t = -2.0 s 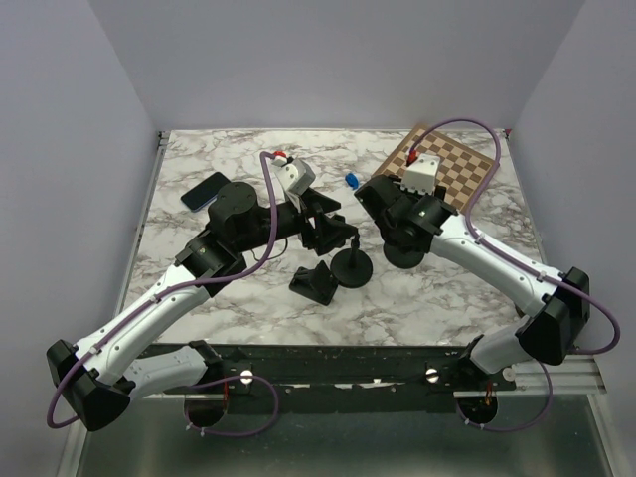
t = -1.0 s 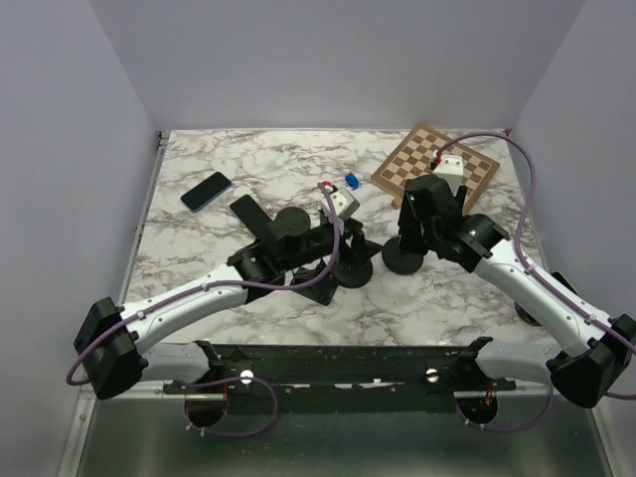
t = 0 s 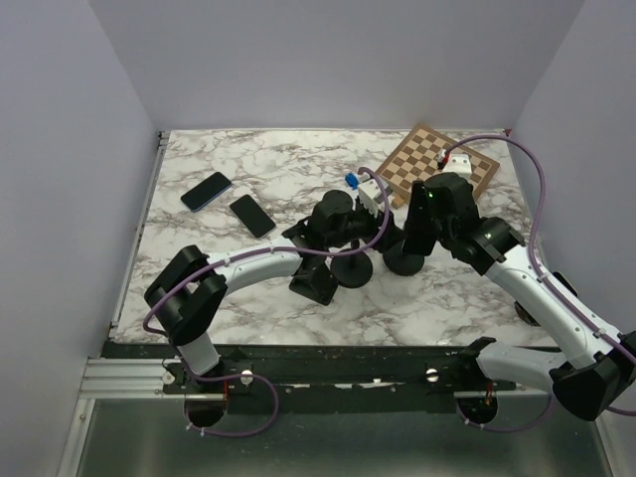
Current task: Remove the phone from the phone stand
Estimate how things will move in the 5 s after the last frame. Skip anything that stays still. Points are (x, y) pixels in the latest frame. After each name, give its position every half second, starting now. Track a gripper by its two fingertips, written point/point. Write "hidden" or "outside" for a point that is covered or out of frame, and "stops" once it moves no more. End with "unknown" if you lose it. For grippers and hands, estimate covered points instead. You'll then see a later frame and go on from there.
black round-base stand with sideways clamp: (407, 246) (408, 247) (408, 247) (408, 247) (408, 247) (410, 248) (408, 251) (408, 250) (405, 244) (406, 245) (398, 237)
robot's left gripper: (394, 221)/(407, 235) (408, 225)/(415, 234) (408, 225)/(416, 236) (406, 228)/(413, 239) (407, 228)/(412, 237) (408, 229)/(411, 234) (407, 234)/(409, 240) (405, 237)/(407, 243) (403, 233)/(405, 239) (400, 226)/(402, 231) (402, 224)/(404, 229)
robot's right gripper: (412, 210)/(443, 211) (411, 210)/(441, 211) (411, 210)/(441, 210) (411, 210)/(441, 210) (411, 210)/(441, 210) (414, 212)/(445, 211) (413, 220)/(442, 215) (405, 224)/(432, 214) (408, 224)/(436, 214) (400, 232)/(426, 220) (408, 224)/(435, 214)

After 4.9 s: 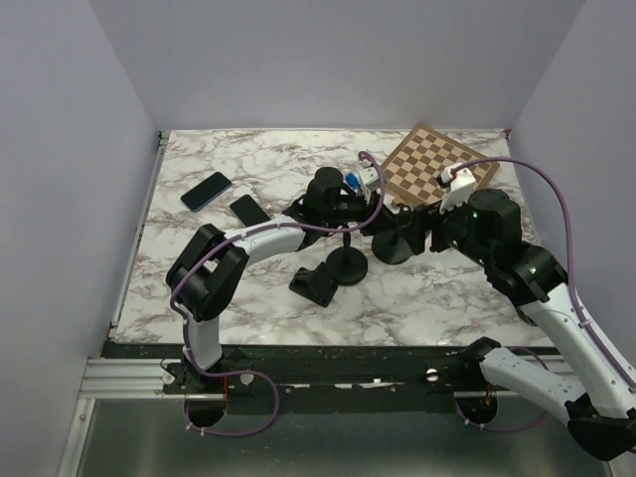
black phone with teal edge: (418, 229) (427, 226) (428, 225) (420, 221) (409, 213) (365, 196) (262, 192) (226, 217) (225, 228) (220, 235) (224, 236)
robot's left gripper: (398, 221)/(400, 226) (405, 225)/(411, 235) (404, 208)/(414, 227) (408, 204)/(421, 226) (420, 221)/(421, 223) (407, 216)/(407, 216) (253, 187)/(253, 187) (224, 232)/(224, 232) (223, 225)/(223, 224) (218, 232)/(218, 232) (219, 235)/(222, 229)
robot's right gripper: (402, 228)/(428, 216) (436, 205)/(467, 202) (435, 204)/(467, 202) (420, 202)/(449, 202) (416, 200)/(443, 200) (422, 196)/(454, 195) (468, 187)/(498, 192) (452, 185)/(483, 190) (445, 185)/(476, 189) stops

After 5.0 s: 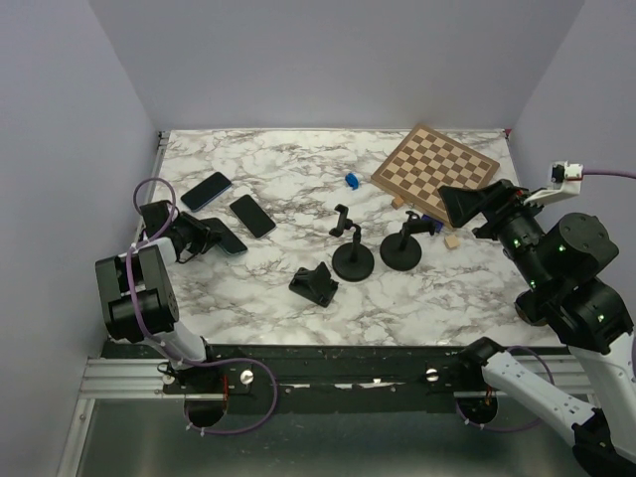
robot's left gripper: (219, 235)/(222, 229) (211, 240)/(223, 217) (214, 211)/(236, 195) (270, 154)/(298, 163) (273, 172)/(304, 190) (281, 178)/(312, 197) (284, 180)/(316, 201) (286, 182)/(317, 204) (287, 183)/(318, 206) stops
robot's right gripper: (442, 185)/(472, 190) (437, 185)/(466, 190) (420, 188)/(451, 195) (435, 188)/(469, 206) (502, 189)/(530, 218) (553, 244)/(571, 278) (556, 257)/(573, 291) (555, 262)/(577, 294) (560, 250)/(581, 283) (559, 264)/(565, 298) (564, 276)/(566, 306)

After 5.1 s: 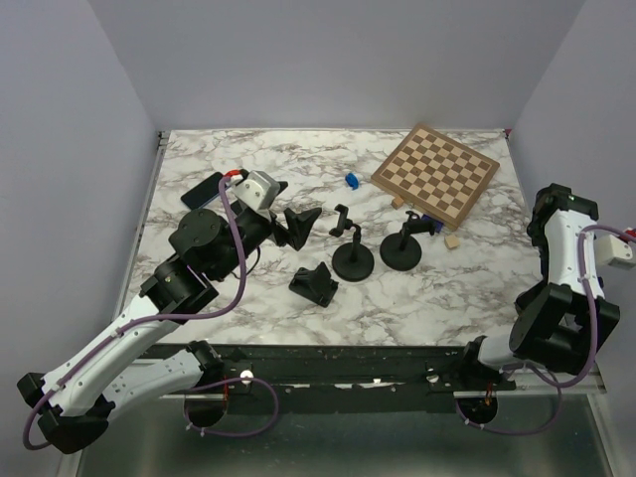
phone with silver-blue back: (545, 296) (545, 296) (545, 296) hidden hidden (542, 246) (491, 189) (375, 159) (298, 183) (286, 183) (284, 188)
robot's left gripper: (289, 184)/(321, 208) (291, 184)/(322, 208) (293, 185)/(324, 208) (293, 185)/(324, 208) (295, 186)/(325, 209) (294, 185)/(325, 208) (287, 184)/(320, 206) (281, 181)/(314, 204) (280, 180)/(309, 206) (276, 179)/(299, 197) (284, 186)/(288, 189)
robot's right gripper: (565, 276)/(567, 305) (564, 282)/(566, 306) (565, 285)/(566, 302) (568, 293)/(568, 298) (580, 285)/(580, 285) (579, 245)/(579, 245) (510, 168)/(510, 168) (391, 143)/(391, 143) (311, 172)/(311, 172) (298, 174)/(298, 174) (293, 177)/(293, 177)

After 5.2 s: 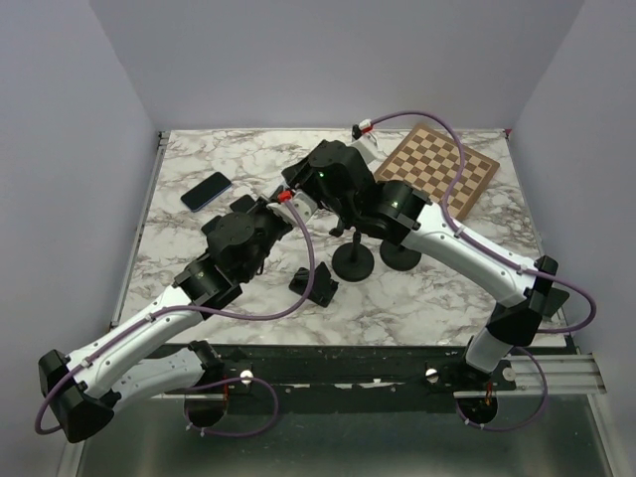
phone with silver-blue back: (283, 191) (280, 182) (267, 183) (271, 195) (275, 199) (277, 203) stops
robot's left gripper: (287, 190)/(287, 190) (285, 190)/(285, 190) (266, 172)/(266, 172) (270, 188)/(270, 188) (272, 190)/(272, 190) (273, 196)/(274, 196) (273, 198)/(273, 196) (272, 201)/(276, 192) (270, 200)/(280, 182) (261, 206)/(278, 185) (237, 168)/(260, 150)
robot's right gripper: (284, 172)/(299, 182) (309, 156)/(341, 177) (422, 155)/(445, 181) (399, 163)/(428, 186) (408, 163)/(435, 186) (409, 162)/(435, 187) (403, 163)/(429, 187) (403, 165)/(428, 189) (402, 167)/(427, 191) (399, 168)/(424, 192) (403, 175)/(432, 198)

